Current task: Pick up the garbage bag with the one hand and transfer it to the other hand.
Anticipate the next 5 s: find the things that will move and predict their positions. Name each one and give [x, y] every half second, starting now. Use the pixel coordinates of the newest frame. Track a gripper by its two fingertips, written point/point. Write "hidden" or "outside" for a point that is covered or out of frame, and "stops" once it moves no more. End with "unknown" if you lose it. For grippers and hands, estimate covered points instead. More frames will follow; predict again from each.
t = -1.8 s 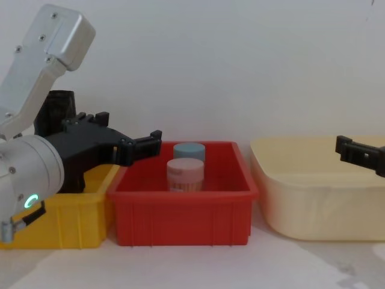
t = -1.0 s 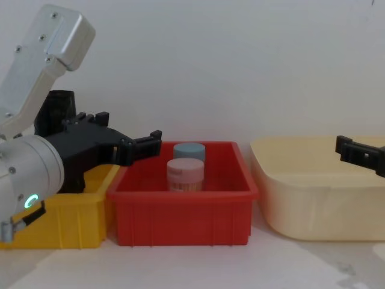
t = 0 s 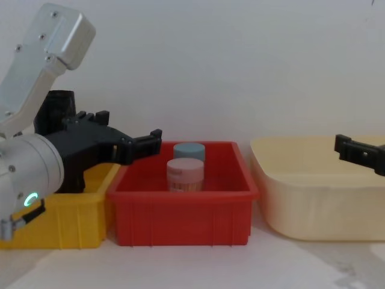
left gripper: [158, 140]/[104, 119] [119, 108]/[69, 93] [80, 77]/[35, 67] [41, 45]/[0, 42] [62, 71]/[20, 66] [82, 96]/[39, 91] [82, 108]/[45, 102] [68, 110]/[41, 103] [60, 111]/[40, 104] stops
right gripper: [338, 144]/[384, 132] [292, 116]/[334, 107] [245, 88]/[284, 82] [199, 60]/[233, 57] [180, 77]/[213, 73] [160, 95]/[192, 90] [152, 108]/[183, 102] [152, 119]/[182, 113] [157, 136]/[185, 129] [160, 152]/[187, 144] [162, 163]/[189, 154]

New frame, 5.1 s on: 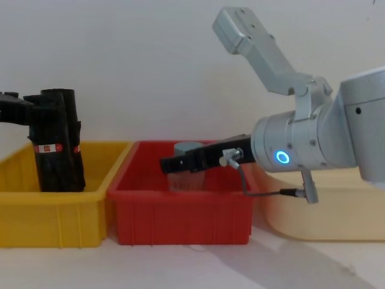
black garbage bag roll: [54, 152] [54, 152] [52, 151] [54, 151] [56, 150] [57, 150] [58, 150] [58, 150] [55, 151] [60, 154] [71, 159]
toothpick jar with pink lid: [186, 188] [186, 188] [186, 188] [187, 188] [187, 188] [187, 188] [187, 188] [187, 188] [190, 182] [198, 160] [210, 129]
left gripper: [58, 110]/[41, 104] [58, 110]/[41, 104] [54, 110]/[37, 104] [48, 110]/[36, 104] [45, 110]/[36, 104] [44, 110]/[36, 104] [44, 110]/[36, 104] [44, 110]/[36, 104] [52, 89]/[43, 84] [60, 69]/[49, 65] [65, 53]/[54, 49]
right gripper: [163, 166]/[189, 157] [163, 172]/[189, 163] [168, 174]/[188, 167] [169, 174]/[187, 167] [170, 174]/[186, 167] [170, 174]/[186, 167] [170, 174]/[186, 167] [170, 174]/[186, 167] [172, 166]/[189, 160] [181, 143]/[199, 138] [193, 112]/[212, 107]

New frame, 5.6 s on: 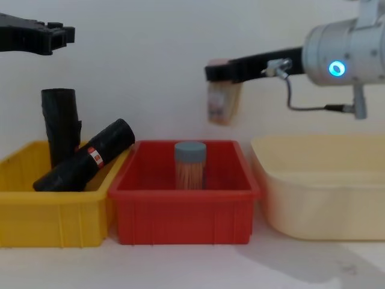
toothpick jar with pink lid: [224, 92] [303, 70] [356, 129] [384, 182] stops
left gripper: [72, 35]/[61, 31] [72, 34]/[61, 30] [72, 34]/[61, 30] [72, 34]/[61, 30] [73, 35]/[59, 30] [83, 41]/[51, 30] [88, 59]/[43, 45] [82, 81]/[38, 70] [77, 77]/[35, 70] [73, 73]/[31, 70] [72, 78]/[30, 75]
right gripper: [208, 73]/[227, 69] [286, 52]/[308, 49] [340, 64]/[359, 60] [374, 79]/[384, 75] [382, 82]/[384, 77] [384, 83]/[384, 78] stops

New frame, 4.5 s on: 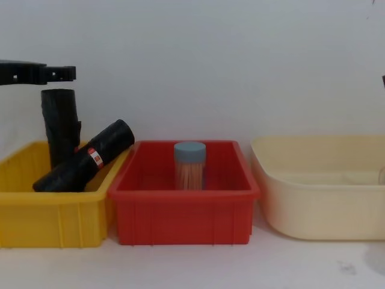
black garbage bag roll: [63, 144] [63, 144] [63, 144] [63, 144] [63, 144] [63, 144] [63, 144] [62, 144] [63, 129] [66, 92] [69, 54]
left gripper: [73, 73]/[31, 70] [72, 78]/[30, 75] [76, 82]/[35, 79] [79, 87]/[38, 83] [83, 91]/[43, 87] [83, 99]/[46, 93] [77, 108]/[47, 99] [70, 110]/[50, 103] [66, 96]/[52, 91] [67, 59]/[54, 56] [69, 22]/[56, 21]

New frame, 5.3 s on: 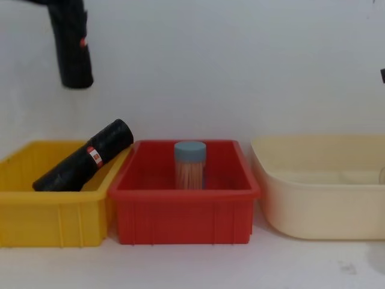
black garbage bag roll: [70, 32] [122, 0] [180, 0] [231, 0] [243, 0] [249, 0] stops
right gripper: [383, 76]/[384, 72] [370, 49]/[384, 46] [368, 34]/[384, 31] [369, 21]/[384, 19] [378, 27]/[384, 26] [384, 42]/[384, 40] [382, 56]/[384, 54] [365, 28]/[384, 27] [304, 7]/[342, 6] [259, 0]/[294, 0] [242, 0]/[274, 0]

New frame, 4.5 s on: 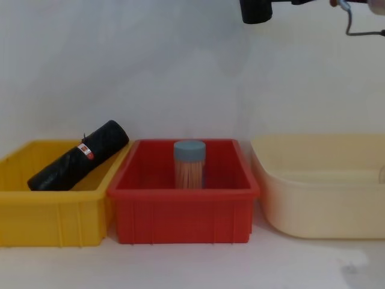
black garbage bag roll: [250, 0] [250, 0] [250, 0] [250, 0] [252, 0] [254, 0] [255, 0] [261, 0] [280, 10] [316, 57] [353, 105]
right gripper: [259, 0]/[294, 0] [242, 0]/[274, 0] [239, 0]/[268, 0] [237, 0]/[262, 0] [239, 0]/[259, 0] [244, 0]/[259, 0] [246, 0]/[259, 0] [252, 0]/[265, 0] [270, 2]/[285, 1] [297, 12]/[318, 8] [323, 22]/[352, 15]

